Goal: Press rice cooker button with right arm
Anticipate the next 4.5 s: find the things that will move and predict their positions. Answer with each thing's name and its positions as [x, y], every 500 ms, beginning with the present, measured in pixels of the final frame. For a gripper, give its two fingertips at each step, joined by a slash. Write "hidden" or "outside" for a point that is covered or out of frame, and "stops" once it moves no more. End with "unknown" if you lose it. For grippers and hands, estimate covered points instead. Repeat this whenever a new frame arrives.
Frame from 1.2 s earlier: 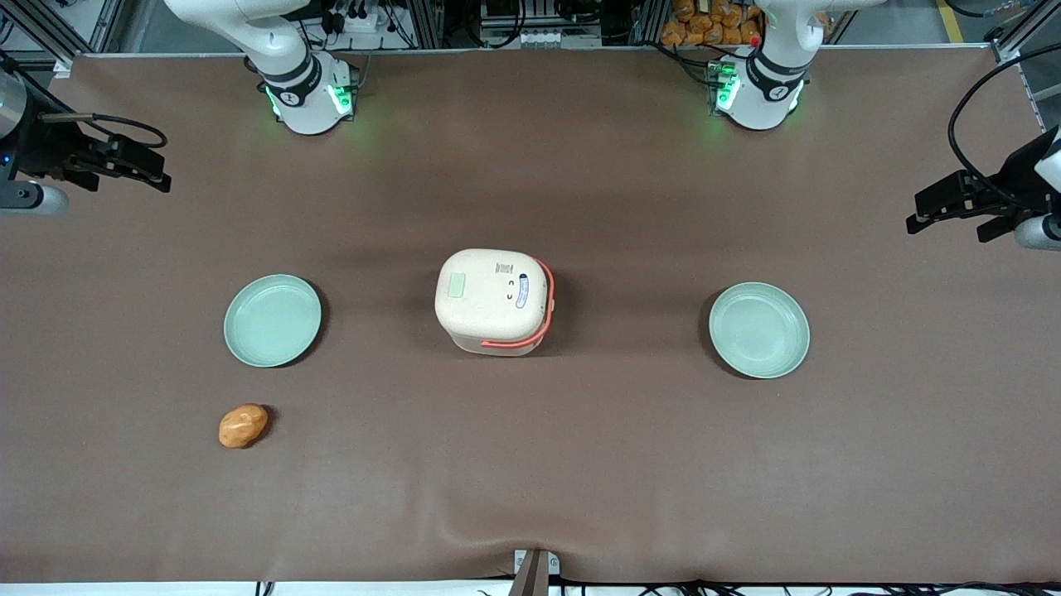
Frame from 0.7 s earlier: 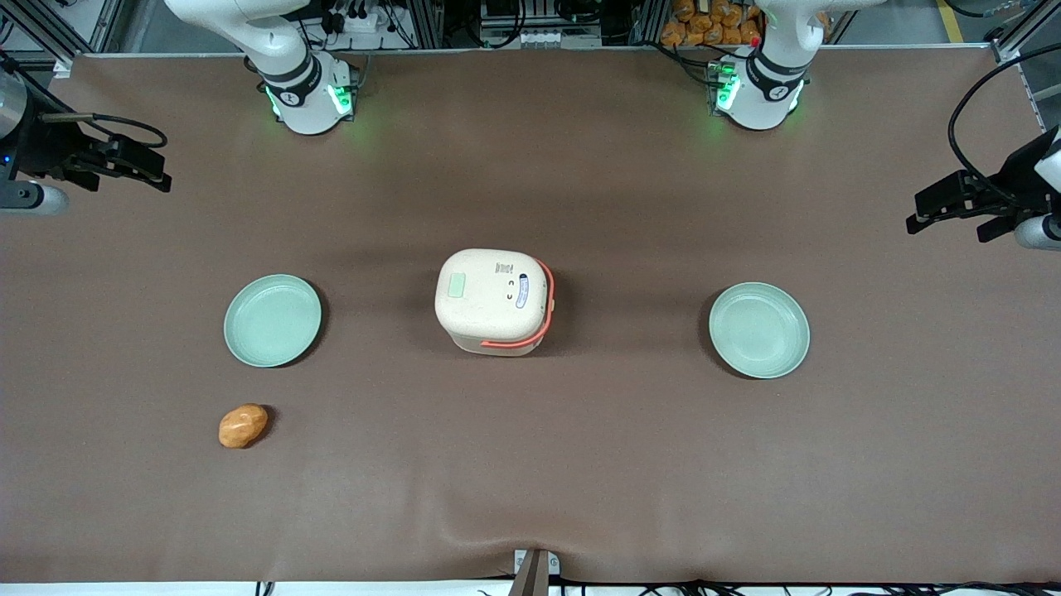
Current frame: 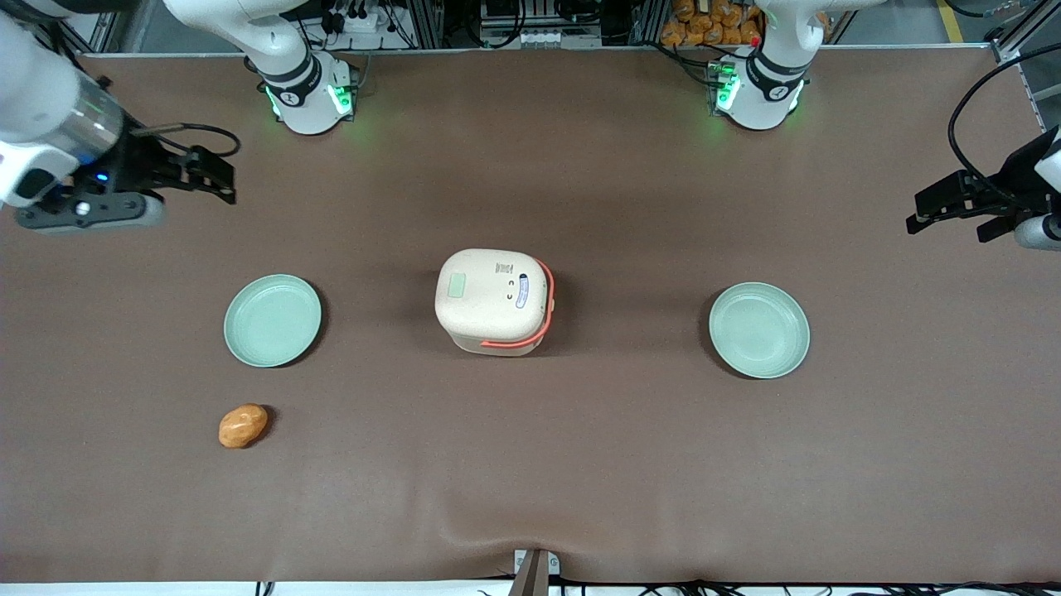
white rice cooker lid: [492, 293] [492, 293] [492, 293] [492, 293] [492, 293] [492, 293] [499, 287] [521, 276] [534, 275] [534, 275]
left gripper: [234, 202]/[235, 194] [333, 226]/[335, 219] [432, 251]/[434, 244] [452, 265]/[453, 259] [456, 278]/[456, 271] [459, 290]/[459, 283] [464, 281]/[464, 273] [459, 266]/[460, 258] [362, 240]/[365, 231] [236, 220]/[240, 210]

